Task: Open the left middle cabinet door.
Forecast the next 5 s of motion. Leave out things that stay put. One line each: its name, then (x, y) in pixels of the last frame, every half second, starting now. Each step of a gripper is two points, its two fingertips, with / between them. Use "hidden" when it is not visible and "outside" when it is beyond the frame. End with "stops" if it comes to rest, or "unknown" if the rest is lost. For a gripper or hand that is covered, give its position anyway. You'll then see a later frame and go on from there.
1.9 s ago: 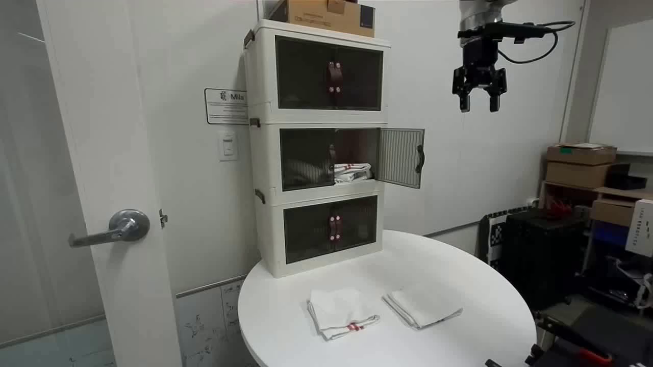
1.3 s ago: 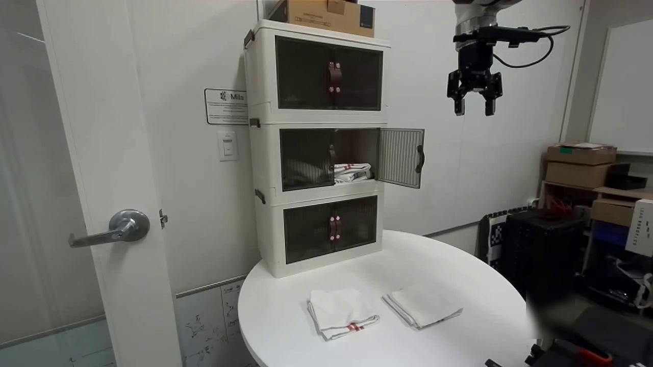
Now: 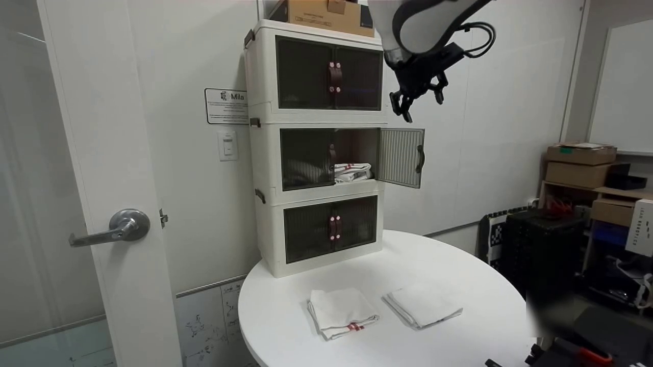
gripper: (439, 103)/(411, 120) (416, 111)/(391, 129) (414, 111)/(389, 128) (405, 114)/(381, 131) (373, 129)/(351, 144) (355, 141)/(333, 154) (349, 144)/(329, 156) (352, 147)/(332, 160) (347, 153)/(326, 165) (332, 169)/(311, 182) (341, 155)/(320, 166)

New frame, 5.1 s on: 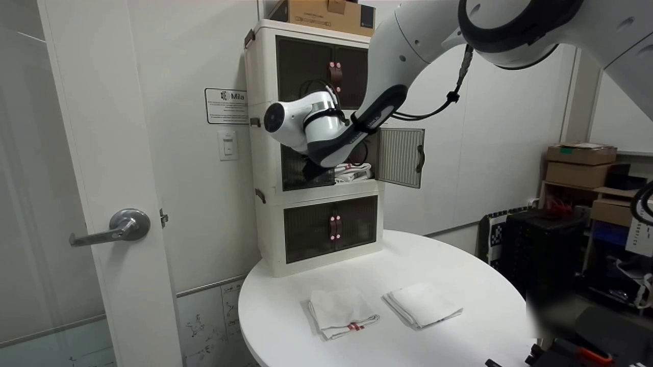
gripper: (345, 149)/(324, 161) (354, 145)/(333, 157) (354, 147)/(333, 158) (358, 150)/(336, 161) (359, 151)/(336, 162) (353, 150)/(329, 158) (335, 150)/(310, 156) (334, 128)/(308, 137) (347, 95)/(324, 108) (347, 105)/(327, 113) (346, 106)/(327, 115)

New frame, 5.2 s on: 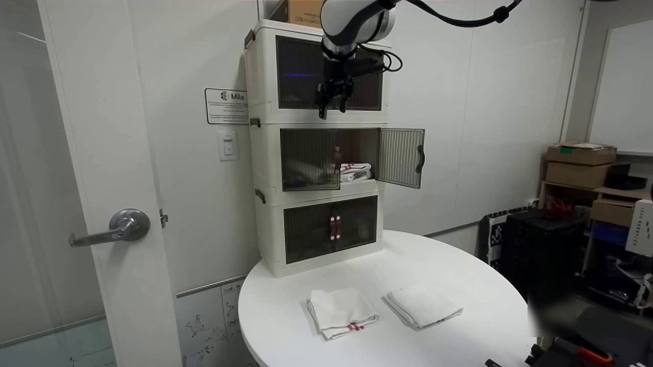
dark translucent cabinet door with brown handle: (310, 159) (310, 159) (310, 159) (310, 159) (310, 160) (309, 161) (299, 163) (292, 164) (284, 165) (283, 165) (289, 164)
gripper: (343, 111)/(324, 119) (358, 112)/(347, 116) (368, 126)/(363, 133) (355, 136)/(351, 145) (342, 133)/(340, 142) (338, 147)/(342, 149) (322, 151)/(327, 151) (311, 150)/(304, 154) (292, 149)/(275, 155) (286, 143)/(263, 149) (289, 113)/(262, 115)

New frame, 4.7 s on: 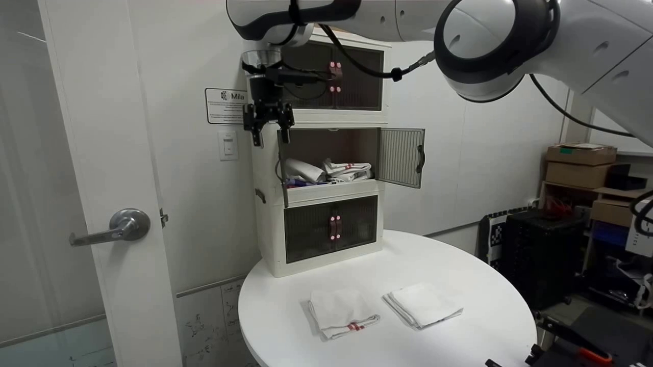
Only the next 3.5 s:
dark translucent cabinet door with brown handle: (283, 165) (292, 164) (302, 162) (309, 161) stops
gripper: (287, 143)/(263, 148) (292, 87)/(265, 86) (322, 42)/(300, 30) (356, 99)/(341, 91) (366, 132)/(353, 128) (390, 134)/(380, 131) (412, 129)/(398, 131) (413, 132)/(401, 137)

